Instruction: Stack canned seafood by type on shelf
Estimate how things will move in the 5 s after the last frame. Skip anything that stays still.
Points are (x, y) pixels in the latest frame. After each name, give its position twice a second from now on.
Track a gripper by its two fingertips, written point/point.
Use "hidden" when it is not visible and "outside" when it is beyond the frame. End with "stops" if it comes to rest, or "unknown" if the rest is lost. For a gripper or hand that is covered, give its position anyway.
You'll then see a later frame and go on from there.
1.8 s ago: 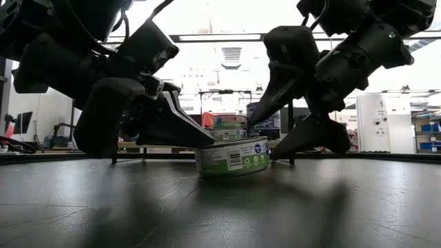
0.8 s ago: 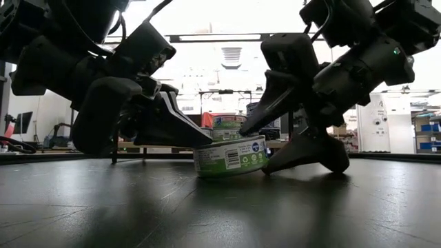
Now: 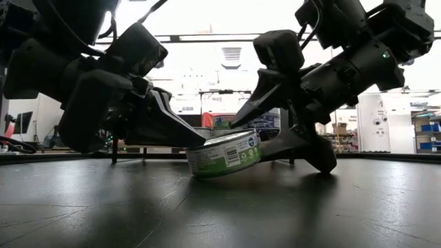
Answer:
green and white tuna can: (224, 154) (223, 153) (223, 152) (230, 141) (238, 131) (257, 96) (245, 61) (219, 37) (203, 32) (199, 32) (193, 31)
left gripper: (206, 140)/(204, 145) (207, 139)/(205, 145) (208, 139)/(206, 146) (208, 131)/(206, 137) (208, 123)/(205, 129) (194, 86)/(192, 90) (141, 0)/(132, 0) (149, 0)/(151, 14) (162, 7)/(172, 32) (180, 15)/(181, 40) (190, 18)/(186, 43)
right gripper: (230, 125)/(247, 158) (227, 128)/(245, 156) (225, 132)/(243, 154) (230, 122)/(247, 141) (235, 112)/(251, 129) (256, 79)/(272, 95) (252, 43)/(262, 70) (227, 18)/(237, 47) (210, 14)/(222, 43) (205, 15)/(217, 40) (208, 13)/(219, 33)

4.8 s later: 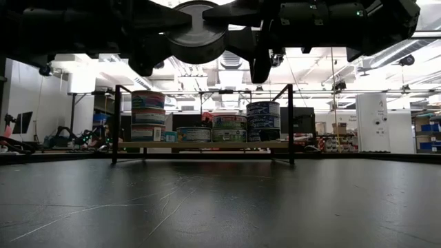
green and white tuna can: (196, 32) (188, 29) (180, 26) (174, 24) (174, 26) (174, 28) (190, 45) (207, 63) (224, 81) (222, 89) (225, 94)
left gripper: (192, 20)/(187, 45) (187, 15)/(184, 41) (182, 11)/(181, 37) (177, 8)/(177, 35) (171, 11)/(175, 41) (165, 15)/(172, 46) (163, 10)/(167, 41) (160, 5)/(162, 37) (157, 0)/(156, 32) (155, 10)/(154, 39) (155, 15)/(153, 42)
right gripper: (203, 15)/(214, 39) (215, 10)/(228, 25) (228, 4)/(242, 11) (234, 1)/(248, 4) (213, 6)/(219, 23) (193, 11)/(190, 43) (204, 29)/(202, 58) (216, 48)/(214, 74) (227, 66)/(225, 90) (226, 75)/(225, 97) (229, 80)/(227, 102)

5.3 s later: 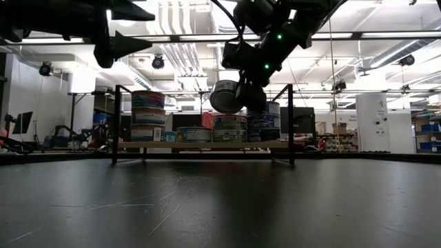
green and white tuna can: (227, 97) (228, 99) (226, 100) (228, 103) (228, 103) (228, 103) (227, 104) (229, 110) stops
left gripper: (156, 17)/(153, 44) (156, 17)/(153, 44) (156, 18)/(153, 45) (156, 21)/(152, 46) (156, 23)/(151, 47) (156, 25)/(151, 50) (155, 29)/(151, 53) (156, 33)/(150, 57) (149, 32)/(150, 59) (146, 20)/(150, 53) (117, 37)/(117, 59)
right gripper: (231, 83)/(229, 105) (231, 85)/(229, 107) (229, 87)/(227, 110) (229, 90)/(227, 112) (229, 87)/(226, 111) (228, 83)/(222, 111) (226, 81)/(217, 111) (233, 79)/(234, 105) (225, 87)/(225, 93) (205, 73)/(209, 78) (213, 78)/(218, 84)

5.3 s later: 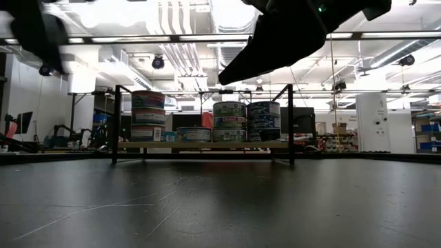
pink and blue salmon can: hidden hidden hidden hidden hidden (7, 158) (19, 158) (32, 158) (45, 158) (88, 157) (121, 156)
left gripper: (68, 69)/(63, 73) outside outside outside outside (8, 131)/(3, 135) outside outside outside (47, 139)/(44, 144) (98, 108)/(95, 114)
right gripper: (218, 76)/(223, 84) (218, 76)/(222, 83) (218, 76)/(222, 83) (218, 76)/(223, 84) (230, 90)/(234, 96) (233, 93)/(237, 99) (223, 83)/(228, 89) (213, 72)/(218, 79) stops

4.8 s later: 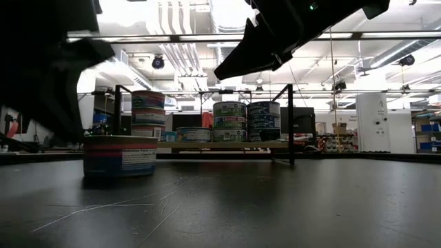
pink and blue salmon can: (121, 156) (121, 156) (121, 156) (121, 156) (123, 156) (123, 156) (123, 156) (119, 153) (99, 139) (94, 140) (107, 141)
left gripper: (85, 137)/(82, 142) (113, 72)/(109, 77) (87, 98)/(83, 104) (93, 125)/(89, 131) (95, 128)/(91, 134) (96, 126)/(93, 132) (96, 130)/(93, 136) (94, 133)/(90, 139) (83, 144)/(80, 150) (85, 152)/(82, 158) (89, 166)/(85, 172)
right gripper: (214, 72)/(219, 79) (212, 69)/(217, 76) (197, 54)/(202, 63) (191, 71)/(196, 79) (174, 90)/(179, 99) (159, 106)/(164, 113) (157, 115)/(166, 126) (148, 114)/(169, 132) (132, 118)/(160, 138) (123, 101)/(151, 117) (94, 110)/(132, 125)

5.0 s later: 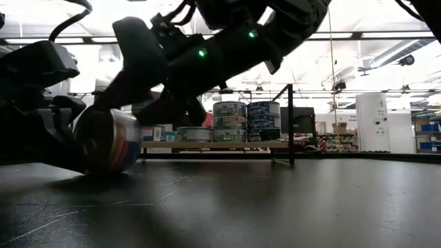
pink and blue salmon can: (107, 141) (111, 140) (115, 139) (144, 138) (194, 108) (208, 48) (195, 50) (185, 49) (182, 53) (180, 59) (179, 66)
left gripper: (89, 166)/(85, 172) (94, 163)/(90, 169) (99, 160)/(96, 166) (101, 149)/(98, 155) (124, 108)/(121, 114) (148, 62)/(145, 68) outside (153, 0)/(154, 1) (154, 12)/(157, 17) (155, 27)/(161, 38) (156, 42)/(165, 59)
right gripper: (94, 110)/(132, 125) (103, 116)/(135, 126) (113, 121)/(139, 127) (148, 120)/(168, 123) (193, 93)/(212, 101) (224, 25)/(229, 58) (214, 27)/(217, 64) (205, 27)/(207, 64) (200, 35)/(203, 65) (197, 46)/(200, 68) (194, 56)/(197, 70)

